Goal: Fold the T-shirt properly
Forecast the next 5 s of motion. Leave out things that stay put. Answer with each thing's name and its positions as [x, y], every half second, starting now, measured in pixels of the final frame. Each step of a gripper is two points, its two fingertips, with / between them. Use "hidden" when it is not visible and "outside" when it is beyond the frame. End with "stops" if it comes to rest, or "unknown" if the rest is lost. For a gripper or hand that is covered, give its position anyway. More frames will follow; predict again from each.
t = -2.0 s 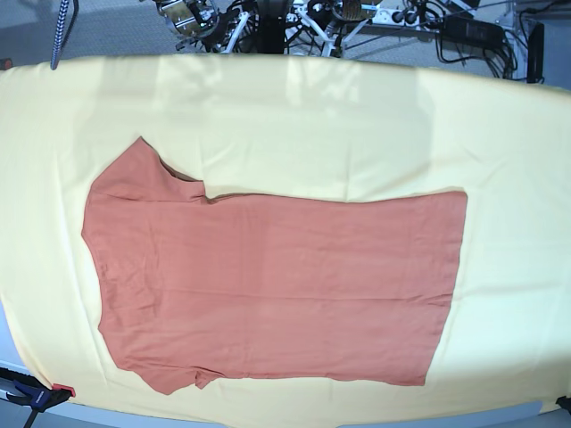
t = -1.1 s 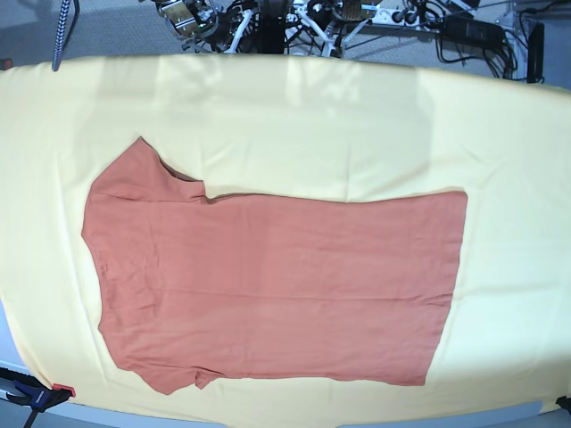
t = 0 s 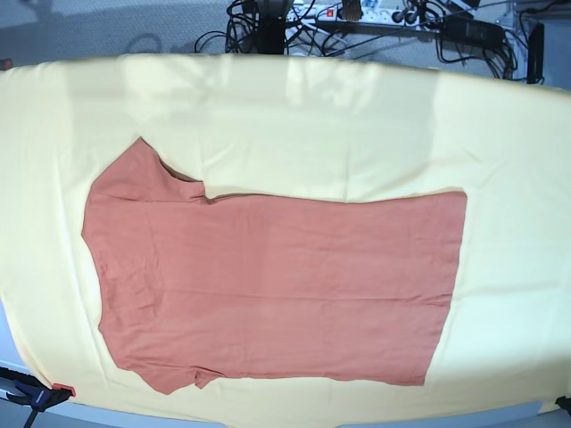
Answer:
robot's left gripper: outside outside [407, 49]/[406, 49] [450, 146]/[449, 146] [479, 203]/[463, 169] [455, 226]/[450, 191] [438, 236]/[436, 226] [440, 230]/[440, 230] [438, 231]/[438, 230] [449, 228]/[449, 228] [459, 199]/[459, 198]
robot's right gripper: outside outside [124, 45]/[122, 46] [120, 129]/[119, 131] [134, 142]/[126, 150] [137, 140]/[116, 159] [149, 133]/[129, 154] [152, 141]/[129, 164] [151, 147]/[130, 169] [123, 171]/[121, 172] [120, 144]/[118, 147]

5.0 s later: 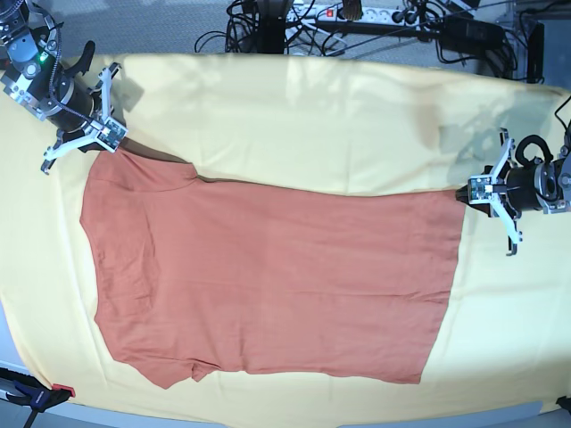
salmon-red T-shirt: [261, 273] [261, 273] [260, 274] [261, 272] [261, 269] [263, 231] [264, 206] [263, 203] [266, 215] [268, 225] [268, 228]
robot's left gripper: [459, 199]/[459, 198] [462, 217]/[462, 184] [439, 217]/[438, 185] [439, 205]/[439, 203] [454, 211]/[455, 209] [453, 157]/[453, 155] [453, 98]/[454, 96] [453, 106]/[453, 105] [442, 174]/[442, 172] [423, 214]/[423, 212] [430, 207]/[430, 205]
robot's right gripper: [120, 144]/[118, 147] [119, 147]/[117, 149] [119, 147]/[118, 149] [121, 148]/[119, 150] [116, 143]/[115, 146] [107, 104]/[106, 106] [98, 67]/[96, 70] [112, 103]/[111, 106] [115, 159]/[113, 161] [114, 192]/[112, 194] [106, 197]/[105, 199]

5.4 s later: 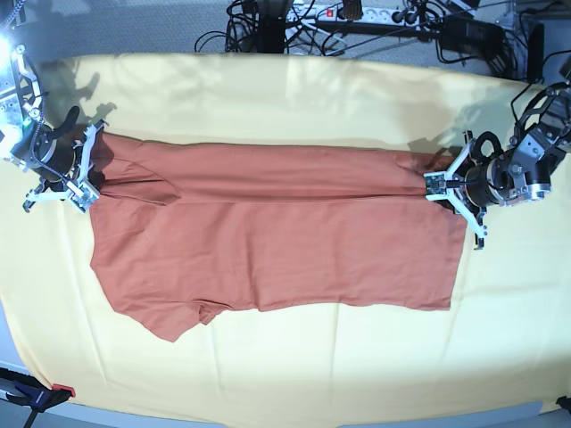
salmon-red T-shirt: [269, 230] [269, 229] [269, 228] [269, 228] [269, 228] [269, 230] [269, 228] [269, 228] [263, 215] [256, 192] [253, 176]
robot's left gripper: [438, 203]/[438, 201] [443, 244]/[436, 212] [457, 205]/[457, 170] [456, 180]/[458, 146] [457, 189]/[458, 156] [458, 188]/[458, 161] [450, 185]/[452, 159] [455, 173]/[455, 170] [466, 169]/[467, 167] [468, 150]/[469, 148] [466, 134]/[466, 131]
robot's right gripper: [103, 193]/[101, 194] [111, 191]/[89, 212] [122, 138]/[108, 162] [105, 138]/[90, 160] [97, 143]/[95, 146] [103, 137]/[95, 148] [102, 136]/[94, 147] [97, 142]/[95, 144] [84, 132]/[83, 134] [72, 108]/[71, 111] [69, 81]/[68, 83]

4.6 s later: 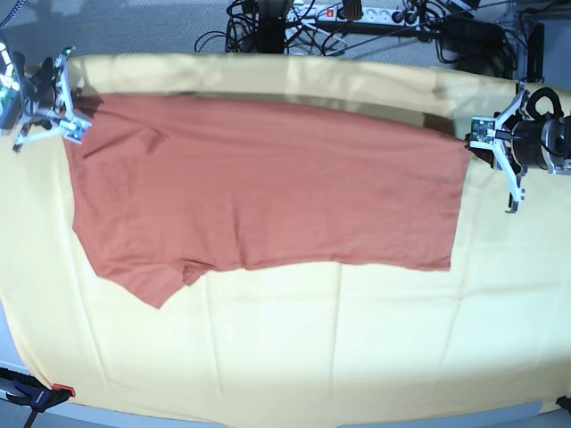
salmon-red T-shirt: [254, 186] [252, 173] [254, 170] [254, 170] [254, 170] [254, 170] [254, 170] [254, 170] [255, 172] [259, 186] [259, 223]
robot's left gripper: [469, 148]/[469, 145] [465, 123]/[465, 121] [470, 131]/[473, 101] [500, 221]/[490, 192] [495, 259]/[479, 255] [413, 241]/[401, 241] [410, 249]/[409, 249] [411, 247]/[410, 247] [410, 247]/[410, 247] [417, 261]/[417, 261] [418, 311]/[418, 310]
robot's right gripper: [70, 95]/[69, 98] [69, 81]/[68, 83] [72, 74]/[63, 91] [57, 146]/[40, 169] [60, 160]/[41, 181] [64, 167]/[45, 188] [74, 245]/[50, 252] [88, 284]/[72, 278] [122, 273]/[107, 267] [100, 282]/[98, 281] [87, 305]/[85, 304]

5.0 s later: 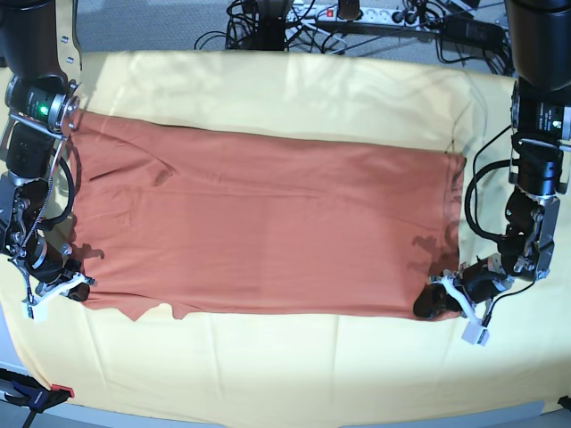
salmon-red T-shirt: [259, 223] [255, 216] [252, 207] [250, 202] [249, 200] [247, 196] [244, 192] stops
robot's left gripper: [418, 311]/[418, 310] [395, 287]/[395, 287] [408, 271]/[407, 271] [410, 252]/[410, 252] [432, 267]/[431, 267] [433, 240]/[432, 239] [416, 223]/[416, 223] [415, 216]/[405, 210] [414, 220]/[404, 216] stops
robot's right gripper: [87, 305]/[85, 304] [105, 290]/[103, 290] [97, 270]/[95, 270] [94, 272]/[92, 272] [93, 277]/[91, 277] [95, 270]/[93, 270] [97, 259]/[95, 259] [106, 295]/[85, 293] [147, 282]/[124, 283] [150, 278]/[149, 278] [149, 274]/[148, 274]

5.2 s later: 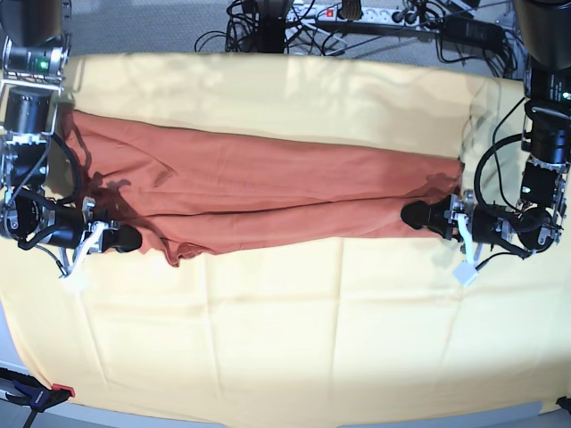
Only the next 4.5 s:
robot's left gripper: [414, 221]/[404, 216] [415, 221]/[405, 216] [453, 234]/[442, 229] [512, 251]/[501, 247] [564, 252]/[555, 254] [487, 209]/[478, 211] [429, 204]/[422, 204] [419, 205]/[413, 206] [464, 212]/[453, 212] [474, 208]/[463, 209]
robot's right gripper: [145, 246]/[144, 247] [124, 206]/[123, 207] [116, 187]/[115, 188] [110, 196]/[96, 210] [126, 201]/[125, 202] [131, 179]/[130, 180] stops

